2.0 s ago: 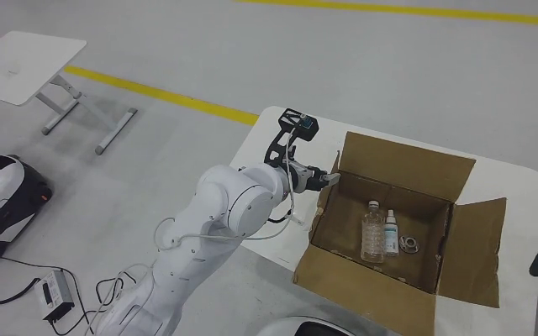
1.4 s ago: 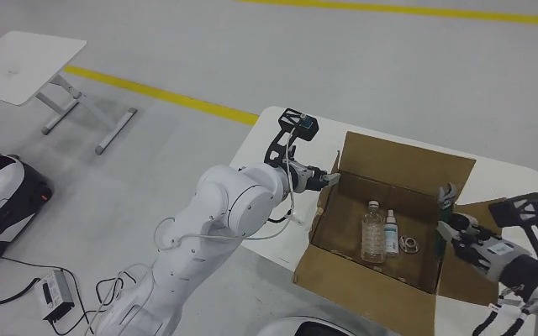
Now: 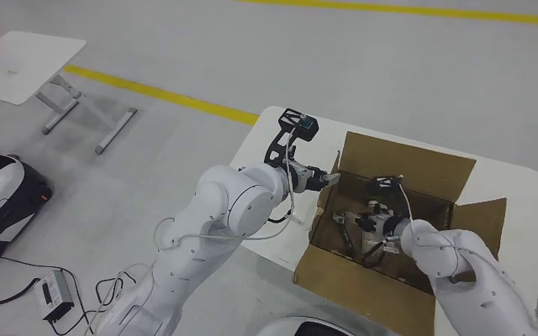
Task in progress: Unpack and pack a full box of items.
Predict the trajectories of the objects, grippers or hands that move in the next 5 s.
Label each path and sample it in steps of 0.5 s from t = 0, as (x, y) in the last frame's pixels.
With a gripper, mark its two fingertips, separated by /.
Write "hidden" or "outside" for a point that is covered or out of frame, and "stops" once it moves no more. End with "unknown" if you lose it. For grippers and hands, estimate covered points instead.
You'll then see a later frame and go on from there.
robot's left gripper: (291, 153)/(343, 180) (291, 153)/(343, 180) (291, 153)/(343, 180) (290, 156)/(340, 183) (308, 169)/(314, 172) (311, 171)/(311, 171) (309, 171)/(309, 171) (314, 179)/(314, 180) (340, 201)/(341, 201) (351, 221)/(351, 222) (349, 222)/(350, 223)
robot's right gripper: (342, 216)/(377, 213) (440, 182)/(441, 182) outside outside (514, 236)/(514, 236) (514, 236)/(514, 236) (498, 236)/(498, 236) (443, 242)/(444, 242) (435, 235)/(435, 235) (449, 233)/(450, 233) (429, 237)/(429, 237)

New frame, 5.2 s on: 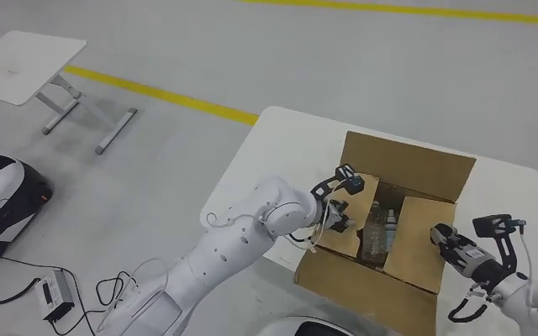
brown cardboard box: (385, 230) (385, 230) (385, 230) (385, 230) (385, 230) (385, 230) (385, 230) (385, 230) (397, 215) stops
robot's left gripper: (343, 209)/(356, 227) (318, 175)/(346, 227) (315, 177)/(339, 231) (308, 196)/(306, 255) (308, 203)/(302, 260) (319, 230)/(299, 282) (302, 218)/(282, 267) (305, 227)/(281, 271) (325, 199)/(314, 253) (334, 172)/(334, 229) (336, 165)/(338, 218)
robot's right gripper: (429, 230)/(429, 230) (458, 222)/(458, 221) (459, 231)/(459, 231) (453, 234)/(453, 234) (453, 233)/(453, 233) (454, 234)/(454, 234) (459, 233)/(459, 233) (459, 233)/(459, 233) (462, 232)/(462, 232) (489, 224)/(489, 224) (521, 206)/(522, 206)

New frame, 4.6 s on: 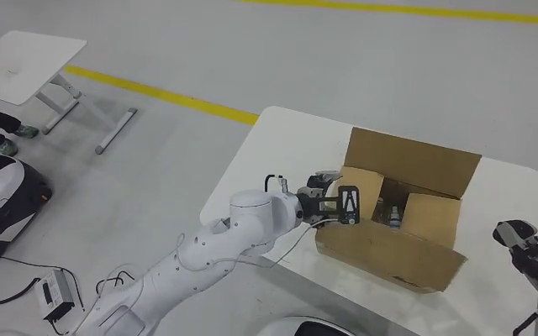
brown cardboard box: (398, 212) (396, 211) (396, 211) (393, 215) (386, 226) stops
robot's left gripper: (335, 169)/(337, 225) (336, 165)/(337, 217) (337, 167)/(337, 219) (329, 165)/(331, 217) (315, 163)/(321, 215) (310, 167)/(316, 218) (311, 165)/(318, 217) (299, 173)/(306, 226) (293, 190)/(298, 238) (303, 174)/(311, 220) (304, 164)/(316, 210)
robot's right gripper: (497, 223)/(497, 223) (525, 199)/(525, 199) (499, 165)/(499, 166) (472, 156)/(472, 156) (462, 183)/(462, 183) (448, 203)/(448, 202) (406, 208)/(407, 208) (404, 208)/(404, 208) stops

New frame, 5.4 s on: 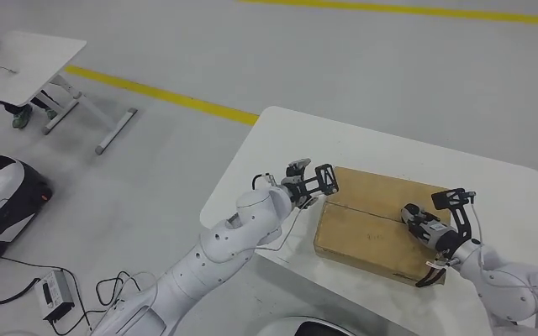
clear packing tape strip: (313, 200) (319, 198) (327, 201) (336, 203) (350, 208) (369, 212) (381, 215) (386, 217) stops
robot's left gripper: (303, 157)/(317, 202) (309, 151)/(322, 197) (324, 143)/(337, 194) (346, 144)/(355, 198) (377, 151)/(378, 207) (411, 164)/(403, 221) (445, 176)/(429, 234) (455, 177)/(438, 237) (369, 152)/(372, 213) (297, 156)/(317, 209) (286, 157)/(307, 209)
robot's right gripper: (400, 211)/(400, 211) (400, 210)/(400, 210) (402, 210)/(403, 210) (429, 204)/(429, 204) (499, 213)/(499, 213) outside outside outside (475, 241)/(488, 235) (399, 262)/(430, 232) (366, 231)/(389, 214)

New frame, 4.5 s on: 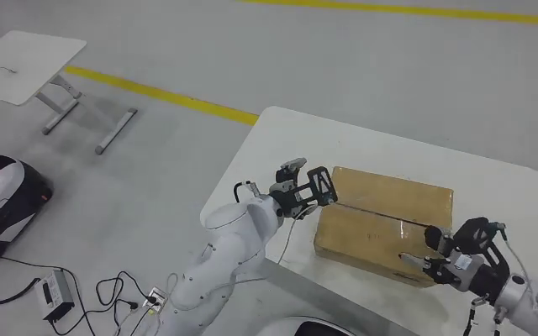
brown cardboard box: (385, 226) (385, 226) (388, 226) (395, 227) (397, 227) (397, 227) (397, 227) (397, 227) (397, 227) (398, 227) (405, 228)
clear packing tape strip: (386, 217) (386, 217) (389, 217) (396, 217) (398, 218) (398, 218) (398, 218) (398, 218) (398, 218) (400, 218) (407, 218)
robot's left gripper: (297, 156)/(317, 209) (286, 157)/(307, 209) (295, 159)/(313, 212) (301, 160)/(317, 214) (302, 159)/(318, 213) (305, 160)/(320, 215) (308, 163)/(322, 219) (301, 161)/(317, 216) stops
robot's right gripper: (399, 262)/(430, 232) (366, 231)/(389, 214) (388, 209)/(388, 209) (402, 213)/(403, 213) (390, 223)/(417, 203) (423, 234)/(480, 206) (436, 269)/(469, 243) (397, 238)/(418, 224) (388, 228)/(403, 218) (406, 210)/(406, 210) (417, 206)/(418, 206)

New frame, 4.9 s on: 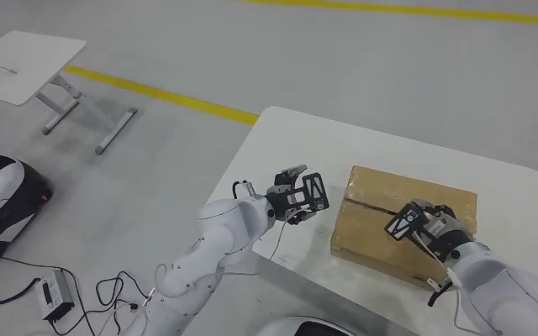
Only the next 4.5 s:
robot's right gripper: (415, 203)/(415, 203) (420, 219)/(428, 211) (421, 241)/(479, 206) (488, 239)/(527, 231) (455, 246)/(480, 237) (439, 239)/(459, 232) (442, 227)/(442, 227) (466, 216)/(466, 215) (485, 226)/(485, 226) (483, 232)/(483, 232)

